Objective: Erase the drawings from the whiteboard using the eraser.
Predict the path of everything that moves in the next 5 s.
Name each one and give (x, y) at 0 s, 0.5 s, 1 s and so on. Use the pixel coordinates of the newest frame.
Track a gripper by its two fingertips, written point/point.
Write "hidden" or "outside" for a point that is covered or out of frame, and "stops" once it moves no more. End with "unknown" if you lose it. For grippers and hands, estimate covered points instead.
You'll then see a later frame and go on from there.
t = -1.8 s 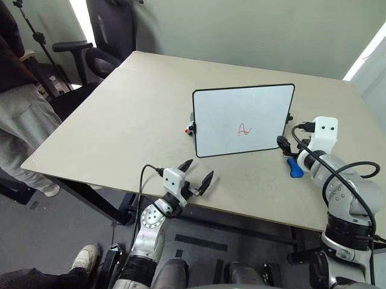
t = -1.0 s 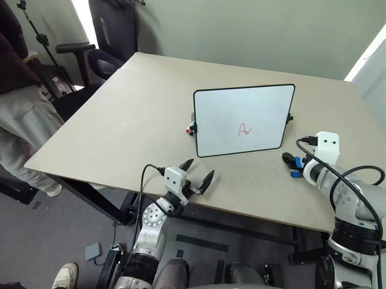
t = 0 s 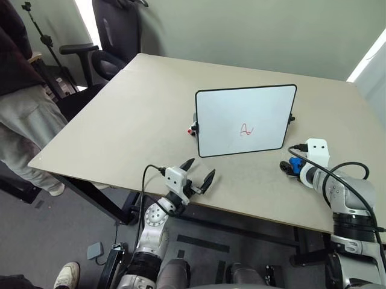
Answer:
blue whiteboard eraser: (297, 167) (295, 167) (293, 167) (292, 167) (281, 153) (259, 132) (240, 128) (239, 134) (239, 144) (238, 129) (237, 130)
left gripper: (195, 158)/(215, 169) (199, 161)/(219, 173) (202, 162)/(223, 175) (202, 161)/(224, 175) (202, 162)/(223, 175) (203, 162)/(224, 175) (201, 161)/(222, 175) (201, 161)/(222, 175) stops
right gripper: (282, 164)/(308, 163) (286, 165)/(301, 163) (287, 165)/(298, 164) (287, 165)/(298, 164) (275, 151)/(286, 150) (254, 132)/(264, 130) (235, 127)/(245, 126) (234, 133)/(244, 131) (234, 144)/(243, 142) (234, 128)/(243, 126) (232, 129)/(241, 127)

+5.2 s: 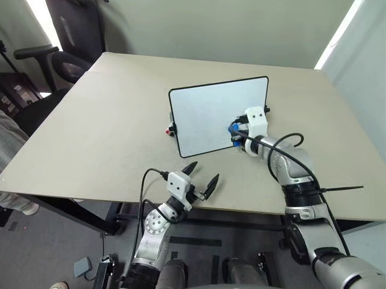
blue whiteboard eraser: (236, 135) (235, 138) (229, 130) (223, 138) (230, 132) (216, 135) (232, 130) (212, 133) (226, 134) (232, 131) (240, 129)
right gripper: (232, 134)/(241, 132) (230, 137)/(239, 135) (224, 130)/(233, 128) (218, 138)/(227, 136) (226, 132)/(235, 129) (212, 135)/(221, 133) (227, 130)/(236, 128) (207, 133)/(217, 131) (222, 134)/(231, 131) (228, 131)/(237, 128) (236, 129)/(245, 127)

